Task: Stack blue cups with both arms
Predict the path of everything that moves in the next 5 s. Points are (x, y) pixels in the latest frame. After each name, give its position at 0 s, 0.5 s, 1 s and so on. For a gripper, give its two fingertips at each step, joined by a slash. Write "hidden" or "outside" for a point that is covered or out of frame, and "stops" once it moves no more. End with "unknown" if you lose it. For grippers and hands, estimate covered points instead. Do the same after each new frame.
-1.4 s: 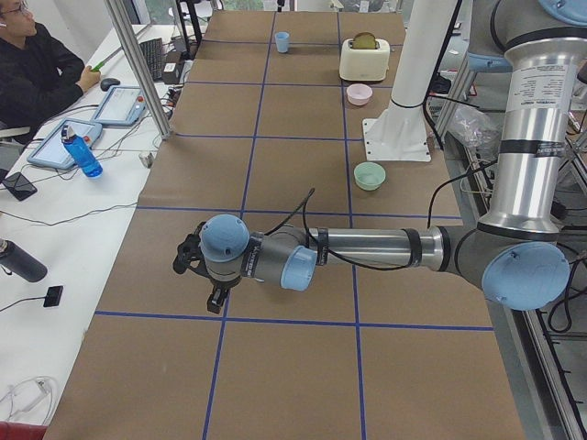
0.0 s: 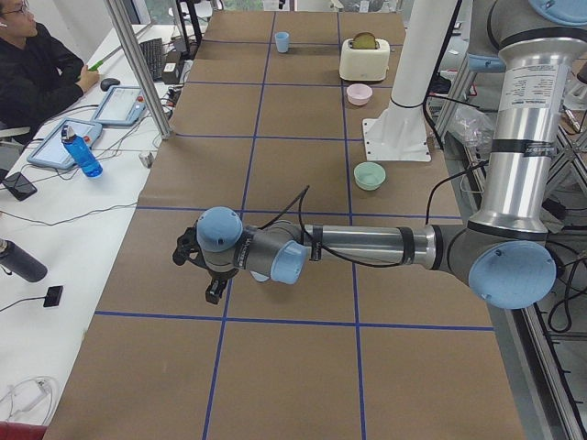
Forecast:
light blue cup: (259, 269) (259, 269) (259, 269) (259, 269) (259, 269) (259, 269) (258, 257) (258, 244) (257, 230) (261, 197) (265, 159)
robot's left gripper: (218, 295)/(232, 265) (221, 288)/(233, 261) (223, 289)/(235, 262) (231, 286)/(242, 260) (239, 286)/(249, 260) (243, 285)/(254, 261) (248, 285)/(258, 265) (253, 275)/(253, 274) (252, 246)/(252, 245) (251, 194)/(251, 193) (259, 156)/(259, 155)
robot's right gripper: (281, 11)/(284, 6) (284, 10)/(285, 5) (284, 9)/(285, 4) (284, 9)/(285, 4) (284, 8)/(285, 4) (284, 8)/(286, 3) (284, 8)/(286, 3) (285, 8)/(287, 3) (287, 11)/(289, 5) (281, 17)/(283, 11) (282, 27)/(283, 20)

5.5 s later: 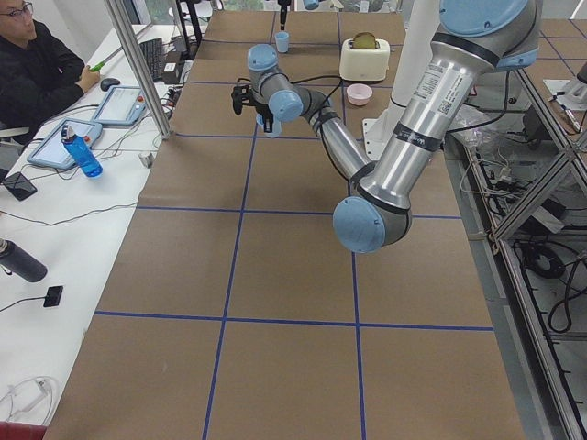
light blue cup: (270, 125) (275, 118) (280, 112) (283, 109) (284, 110) (284, 114) (283, 117) (284, 121) (285, 125) stops
light blue cup: (282, 42) hidden hidden hidden hidden hidden (259, 21) (257, 19) (254, 17) stops
robot's left gripper: (269, 132)/(269, 131) (277, 123)/(277, 123) (280, 119)/(280, 119) (284, 118)/(284, 117) (284, 115)/(284, 114) (283, 117)/(283, 117) (285, 123)/(284, 123) (281, 131)/(281, 130) (284, 133)/(284, 132) stops
robot's right gripper: (284, 31)/(285, 24) (285, 36)/(285, 28) (284, 38)/(284, 30) (284, 39)/(284, 33) (283, 37)/(283, 36) (277, 33)/(277, 33) (264, 21)/(265, 21) (256, 13)/(256, 12) stops

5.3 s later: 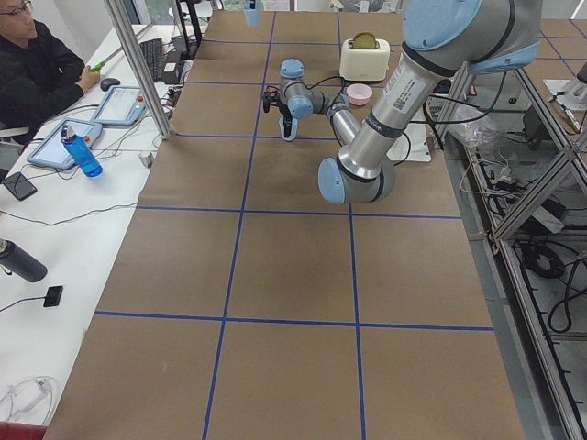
light blue cup: (252, 15) (253, 26) (267, 46) (278, 65) (280, 76) (281, 88) (283, 98) (284, 105) (285, 108) stops
robot's left gripper: (286, 137)/(286, 124) (272, 131)/(274, 113) (236, 156)/(244, 135) (205, 196)/(218, 173) (192, 230)/(207, 205) (190, 261)/(207, 234) (192, 273)/(208, 245) stops
robot's right gripper: (254, 11)/(254, 11) (256, 22)/(257, 22) (270, 43)/(270, 43) (286, 61)/(286, 61) (290, 74)/(291, 73) (289, 84)/(289, 84) (289, 95)/(289, 94) (291, 101)/(291, 101) (292, 106)/(292, 106) stops

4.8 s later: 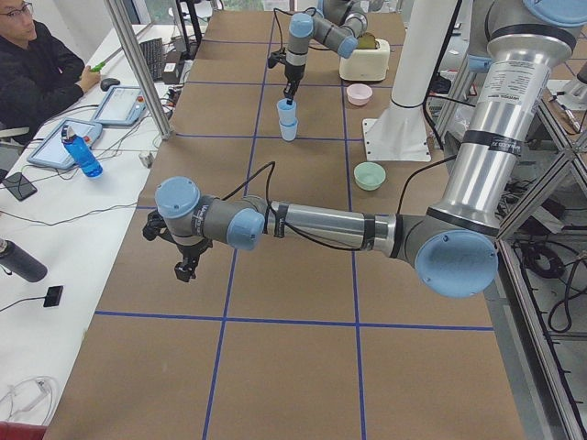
light blue cup: (286, 112) (287, 113) (287, 114) (287, 118) (288, 121) stops
robot's left gripper: (192, 276)/(208, 248) (192, 278)/(208, 249) (191, 279)/(207, 251) (190, 279)/(207, 251) (190, 279)/(207, 251) (191, 280)/(208, 252) (192, 282)/(208, 253) (191, 290)/(207, 261) (194, 302)/(210, 272) (195, 308)/(211, 277) (196, 308)/(211, 277)
robot's right gripper: (292, 107)/(293, 107) (293, 108)/(293, 108) (292, 109)/(293, 109) (291, 111)/(293, 108) (281, 103)/(287, 93) (263, 69)/(268, 60) (263, 39)/(264, 29) (268, 20)/(268, 11) (270, 15)/(270, 6) stops

